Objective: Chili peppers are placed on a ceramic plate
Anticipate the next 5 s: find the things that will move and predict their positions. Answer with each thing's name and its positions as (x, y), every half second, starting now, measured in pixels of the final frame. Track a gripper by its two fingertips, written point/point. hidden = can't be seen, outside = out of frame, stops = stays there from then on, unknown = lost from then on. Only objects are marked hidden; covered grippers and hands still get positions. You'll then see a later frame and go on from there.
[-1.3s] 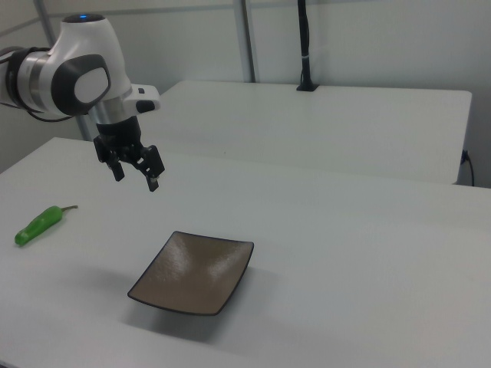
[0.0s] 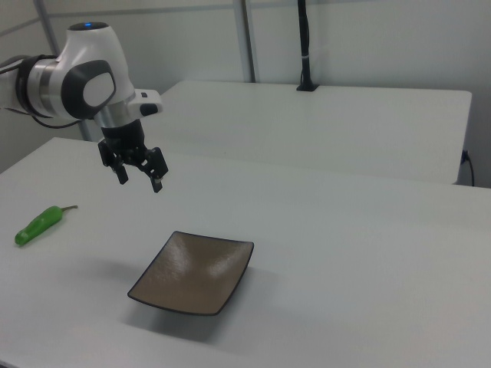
green chili pepper: (40, 225) (40, 225) (40, 225) (40, 225) (40, 225) (40, 225) (40, 225) (40, 224) (41, 222) (43, 220) (55, 215)
gripper: (158, 190)/(127, 183) (157, 186)/(126, 178) (125, 178)/(97, 168) (88, 176)/(63, 162) (72, 193)/(49, 179) (65, 213)/(44, 198) (61, 222)/(40, 208) (54, 224)/(33, 211) (50, 223)/(41, 218) (51, 220)/(43, 214) (65, 216)/(56, 213)

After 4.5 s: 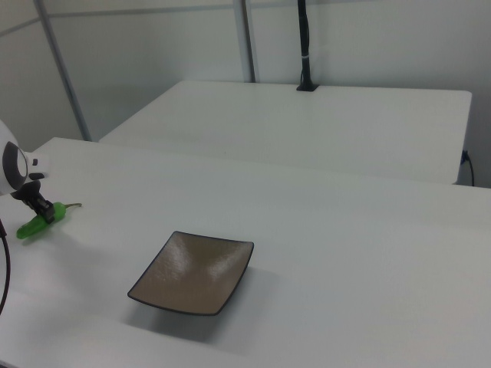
green chili pepper: (42, 220) (54, 216) (73, 204) (102, 199) (139, 204) (160, 240) (180, 276) stops
gripper: (51, 220)/(43, 215) (64, 216)/(54, 213) (81, 199)/(70, 198) (110, 187)/(97, 189) (152, 198)/(138, 200) (183, 229)/(168, 230) (194, 240)/(162, 241) (191, 232)/(153, 230) (173, 193)/(138, 186) (141, 153)/(106, 145) (118, 164)/(82, 157)

